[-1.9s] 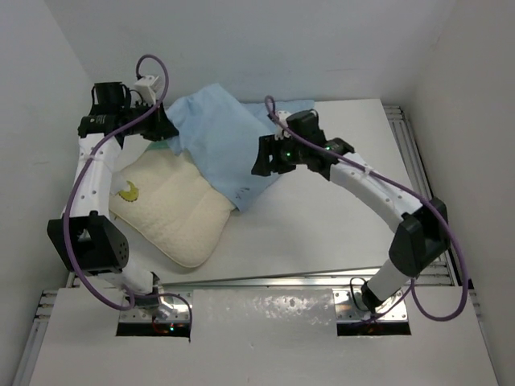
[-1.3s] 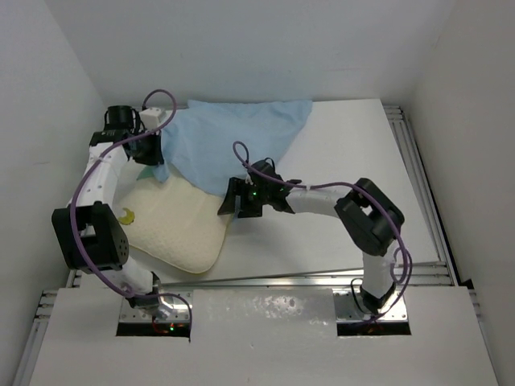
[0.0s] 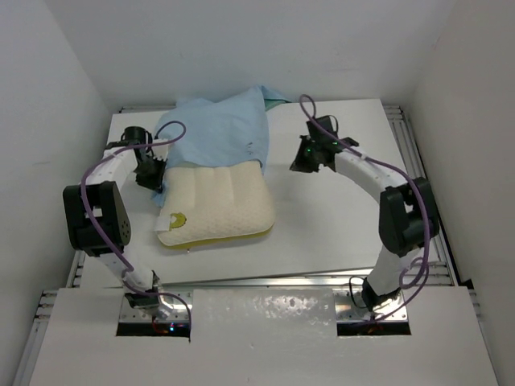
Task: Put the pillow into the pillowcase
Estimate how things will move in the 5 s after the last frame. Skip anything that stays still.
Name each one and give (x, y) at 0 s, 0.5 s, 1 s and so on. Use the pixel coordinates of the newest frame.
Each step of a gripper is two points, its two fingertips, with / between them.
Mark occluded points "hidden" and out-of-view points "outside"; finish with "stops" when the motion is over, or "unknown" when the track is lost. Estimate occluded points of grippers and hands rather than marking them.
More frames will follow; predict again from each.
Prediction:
cream pillow with yellow band: (215, 194) (213, 193) (208, 192) (210, 192) (211, 191) (209, 192) (205, 179) (203, 163) (204, 158) (205, 154) (205, 152)
green and blue pillowcase: (217, 132) (216, 132) (212, 131) (215, 132) (215, 132) (214, 133) (210, 130) (207, 127) (208, 127) (208, 129) (208, 132)
robot's left gripper: (161, 191)/(162, 191) (157, 193)/(158, 194) (158, 195)/(160, 196) (165, 169)/(166, 170) (163, 167)/(169, 169) (163, 151)/(182, 174) (204, 175)/(208, 206) (202, 183)/(209, 212) (210, 191)/(211, 193) (205, 180)/(207, 183) (204, 176)/(205, 179)
robot's right gripper: (290, 168)/(291, 169) (264, 185)/(275, 189) (247, 187)/(249, 188) (262, 171)/(263, 171) (269, 159)/(278, 165) (246, 204)/(261, 209) (238, 181)/(238, 181) (236, 171)/(236, 171) (236, 169)/(237, 170) (265, 160)/(275, 171) (242, 170)/(252, 178)

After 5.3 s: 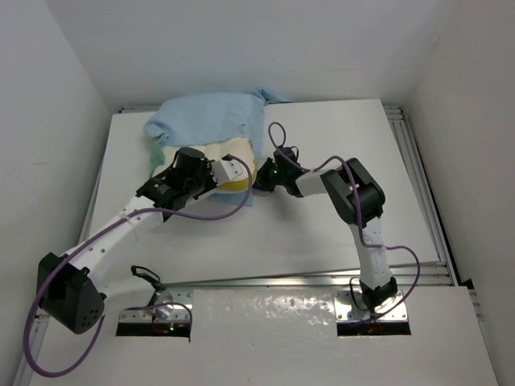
cream pillow with yellow band: (205, 151) (209, 157) (194, 161) (191, 173) (190, 172) (194, 176) (193, 173) (185, 133) (185, 100) (190, 106) (196, 104)
green and blue pillowcase: (208, 133) (213, 138) (216, 137) (214, 137) (213, 137) (215, 138) (218, 137) (215, 122) (215, 107) (223, 116) (226, 122)
robot's left gripper: (204, 176)/(205, 178) (202, 154)/(221, 180) (170, 167)/(191, 184) (169, 156)/(190, 174) (116, 174)/(142, 174) (143, 181)/(144, 181) (141, 165)/(143, 165) (126, 117)/(127, 118) (115, 69)/(116, 69) (118, 76)/(119, 75) (131, 119)/(132, 119)
robot's right gripper: (247, 183)/(247, 183) (255, 194)/(255, 194) (254, 194)/(254, 194) (254, 195)/(255, 195) (255, 196)/(255, 196) (258, 199)/(258, 199) (252, 169)/(253, 169) (267, 128)/(268, 128) (285, 79)/(285, 79) (291, 73)/(291, 74) (286, 82)/(286, 82)

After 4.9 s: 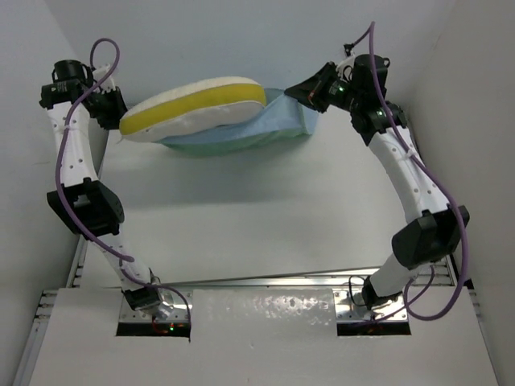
cream pillow with yellow band: (194, 110) (201, 83) hidden hidden hidden hidden hidden hidden hidden hidden hidden
green and blue pillowcase: (229, 123) (213, 120) (207, 101) (206, 94) (196, 89) (146, 124) (130, 143) (137, 148) stops
robot's left gripper: (134, 125)/(135, 125) (104, 69)/(106, 69) (94, 49)/(96, 49) outside outside outside outside outside outside outside outside
robot's right gripper: (289, 90)/(289, 90) (290, 59)/(290, 60) (300, 52)/(300, 52) (321, 15)/(322, 15) (328, 16)/(329, 17) outside (252, 40)/(261, 40) (228, 160)/(249, 159) (231, 193)/(248, 203) (205, 188)/(219, 205) (204, 197)/(215, 217)

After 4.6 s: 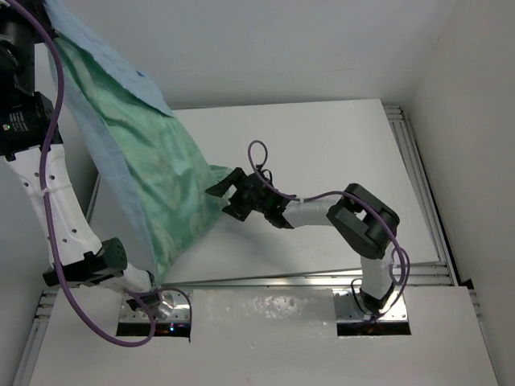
green and blue pillowcase: (137, 146) (137, 145) (138, 143) (198, 133) (242, 166) (245, 172) (245, 172) (247, 174) (239, 167) (260, 168) (264, 170)
robot's left gripper: outside outside outside (77, 36)/(79, 36) (132, 166)/(144, 165) (176, 133)/(200, 152) (193, 141)/(209, 153) (198, 137)/(199, 138) (121, 106)/(122, 106) (140, 143)/(148, 142) (129, 152)/(151, 151)
robot's right gripper: (208, 190)/(222, 207) (202, 199)/(212, 219) (205, 202)/(205, 203) (273, 146)/(274, 147) (317, 159)/(319, 160) (308, 148)/(330, 153) (311, 179)/(333, 188) (295, 198)/(314, 207) (312, 196)/(313, 196) (344, 169)/(359, 178) (356, 189)/(376, 206)

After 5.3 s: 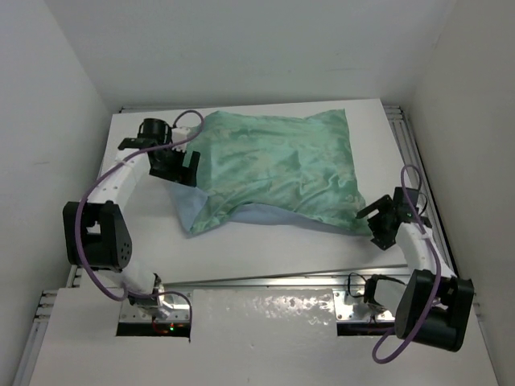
green and blue pillowcase: (264, 170) (265, 171) (263, 174) (261, 177) (260, 177) (260, 177) (255, 178) stops
robot's left gripper: (170, 177)/(195, 184) (193, 187)/(201, 190) (155, 192)/(166, 196) (154, 208)/(175, 217) (172, 220)/(188, 235) (173, 220)/(174, 221) (126, 218)/(127, 218) (101, 225)/(131, 234) (140, 153)/(165, 160) (183, 139)/(205, 144) (191, 139)/(213, 145)
robot's right gripper: (358, 217)/(372, 238) (364, 218)/(369, 233) (370, 234)/(370, 234) (373, 232)/(373, 232) (370, 232)/(372, 235) (365, 229)/(371, 240) (369, 234)/(369, 234) (381, 222)/(392, 239) (366, 166)/(382, 180) (331, 158)/(342, 166) (335, 151)/(354, 161)

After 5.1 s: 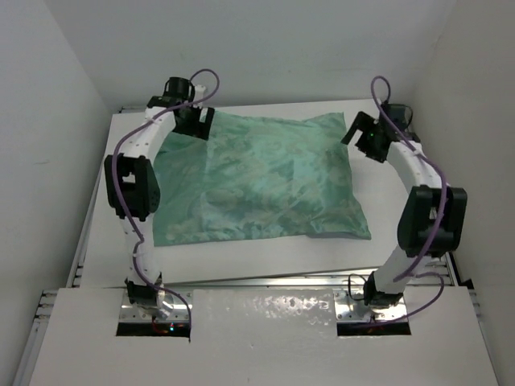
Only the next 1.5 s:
robot's left gripper: (182, 133)/(207, 138) (68, 167)/(102, 162) (71, 190)/(107, 186) (67, 194)/(104, 189)
robot's right gripper: (345, 142)/(368, 154) (387, 166)/(415, 182) (395, 180)/(426, 196) (396, 190)/(427, 206)

